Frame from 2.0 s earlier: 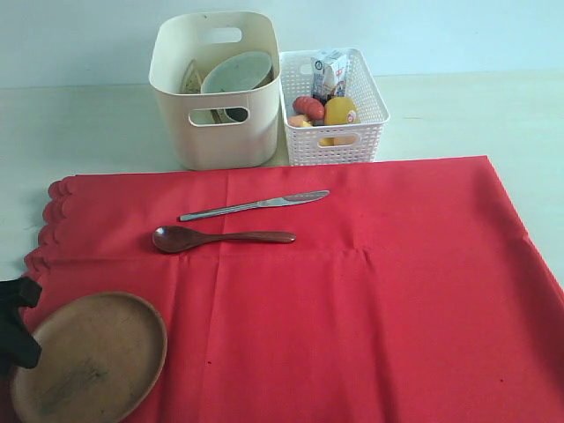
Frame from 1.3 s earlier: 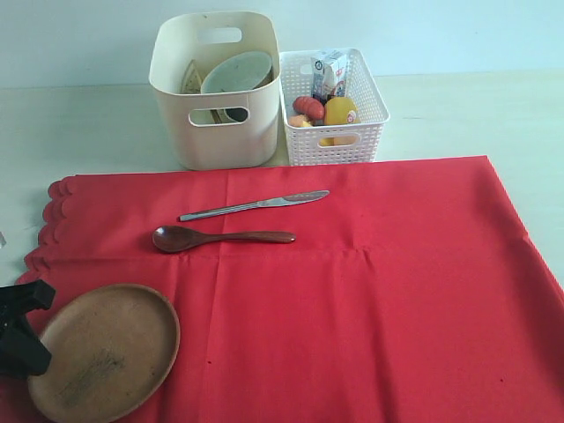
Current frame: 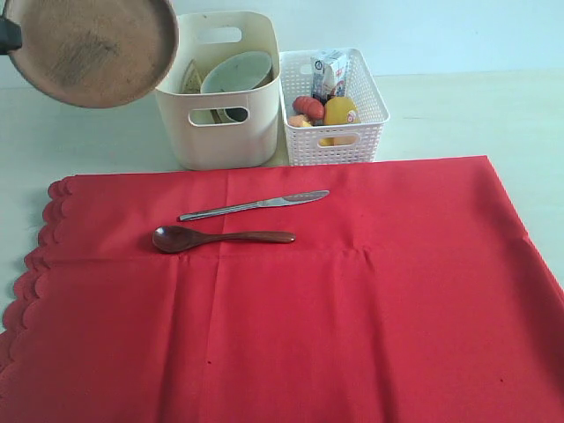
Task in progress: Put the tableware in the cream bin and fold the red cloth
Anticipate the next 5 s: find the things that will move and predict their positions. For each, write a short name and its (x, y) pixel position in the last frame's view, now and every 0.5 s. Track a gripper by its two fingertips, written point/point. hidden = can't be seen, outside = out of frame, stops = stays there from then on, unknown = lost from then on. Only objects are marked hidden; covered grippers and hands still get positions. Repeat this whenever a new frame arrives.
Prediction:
brown wooden plate: (91, 40) (120, 0) (201, 28) (214, 58) (211, 84) stops
left gripper: (20, 37)/(13, 46) outside (174, 29)/(168, 37) (174, 25)/(161, 35) (172, 14)/(149, 25) outside (126, 27)/(102, 34) (172, 108)/(160, 115) (197, 181)/(167, 182) (211, 224)/(170, 223) (221, 232)/(189, 239)

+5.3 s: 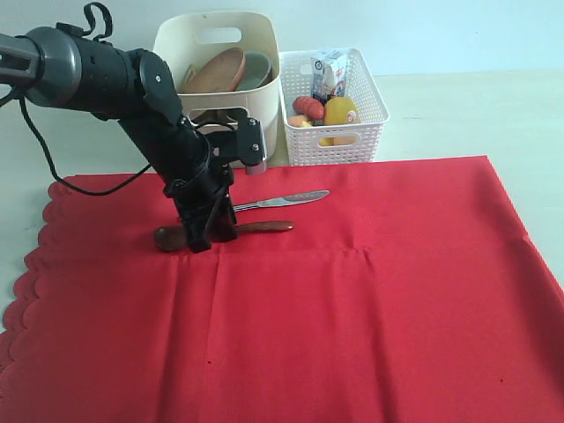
dark wooden spoon: (220, 233) (191, 156) (161, 80) (144, 17) (178, 8) (206, 50) (186, 80) hidden hidden hidden hidden
left gripper: (227, 237)/(201, 249) (204, 156)/(181, 162) (182, 74)/(162, 75) (165, 9)/(146, 6) outside (222, 26)/(214, 45) (234, 21)/(188, 33) (232, 45)/(211, 49) (239, 141)/(228, 145) (240, 191)/(221, 193) (237, 223)/(217, 211)

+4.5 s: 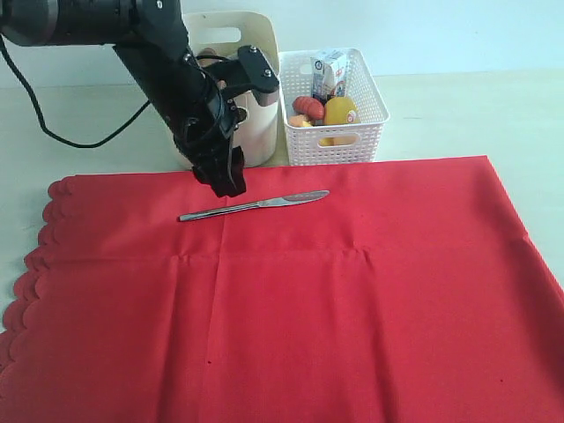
silver table knife: (255, 204) (255, 204) (255, 204) (255, 204) (250, 208) (210, 115) (169, 21) (174, 7) (189, 38) (191, 73) (182, 86)
left gripper: (240, 191)/(221, 193) (237, 223)/(217, 211) (241, 228)/(219, 216) (238, 222)/(229, 212) (236, 226)/(229, 217) outside outside outside (204, 26)/(192, 34) (217, 40)/(199, 47) (220, 8)/(194, 15)

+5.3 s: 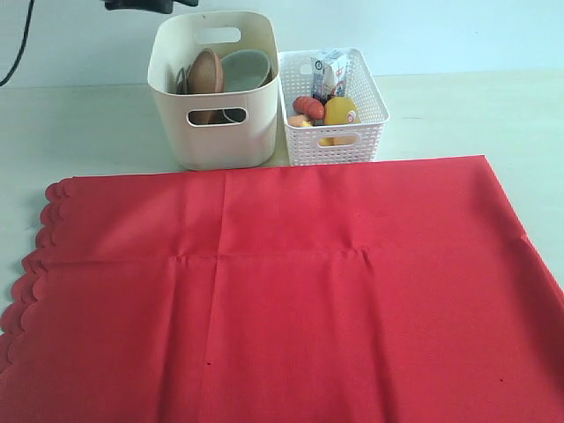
left gripper: (197, 3)/(172, 9) (111, 45)/(85, 57) (67, 119)/(38, 133) (52, 189)/(19, 203) (35, 236)/(0, 250) (46, 263)/(6, 277) (56, 271)/(18, 286) (43, 271)/(4, 286) (58, 284)/(33, 295) (83, 300)/(75, 307) (82, 312)/(74, 318)

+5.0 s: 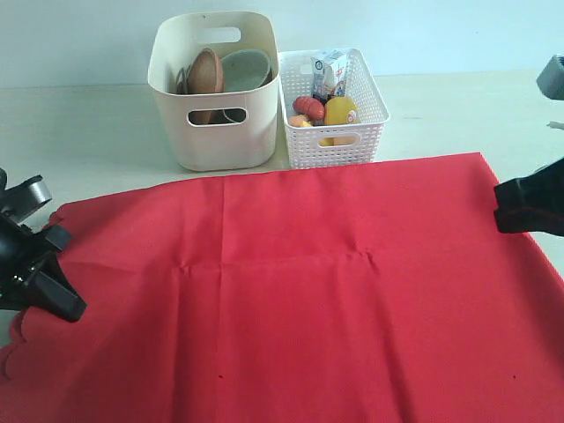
red scalloped cloth: (292, 302) (252, 301) (244, 298) (255, 297) (306, 298) (343, 298) (351, 301) (355, 302) stops
left gripper: (82, 312)/(74, 318) outside (56, 206)/(50, 216) (111, 207)/(105, 216) (255, 196)/(249, 205) (371, 178)/(353, 207) (371, 156)/(339, 192) (313, 170)/(279, 192) (316, 171)/(286, 194) (376, 129)/(351, 160) (346, 143)/(330, 166)
right gripper: (499, 228)/(496, 215) (440, 268)/(435, 258) (419, 291)/(413, 281) (409, 299)/(404, 290) (408, 297)/(402, 289) (430, 287)/(424, 278) (481, 254)/(475, 241) (514, 233)/(507, 214) (515, 234)/(508, 214) (511, 235)/(503, 215) (460, 242)/(452, 224)

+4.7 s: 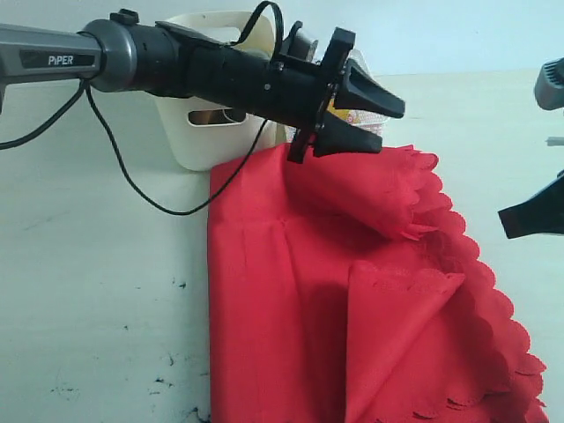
left gripper: (404, 109)/(381, 145) (296, 173)/(285, 185) (263, 229)/(254, 235) (263, 255)/(254, 260) (266, 274)/(257, 280) (268, 290)/(259, 295) (264, 290)/(255, 296) (260, 291)/(252, 296) (258, 269)/(249, 274) (257, 214)/(248, 220) (177, 191)/(167, 200)
right gripper: (509, 236)/(501, 216) (416, 247)/(410, 231) (372, 247)/(367, 234) (371, 210)/(366, 197) (379, 164)/(373, 152) (390, 143)/(385, 130) (421, 218)/(414, 205) (451, 294)/(443, 280) (452, 307)/(444, 293) (408, 225)/(401, 211) (335, 253)/(327, 242)

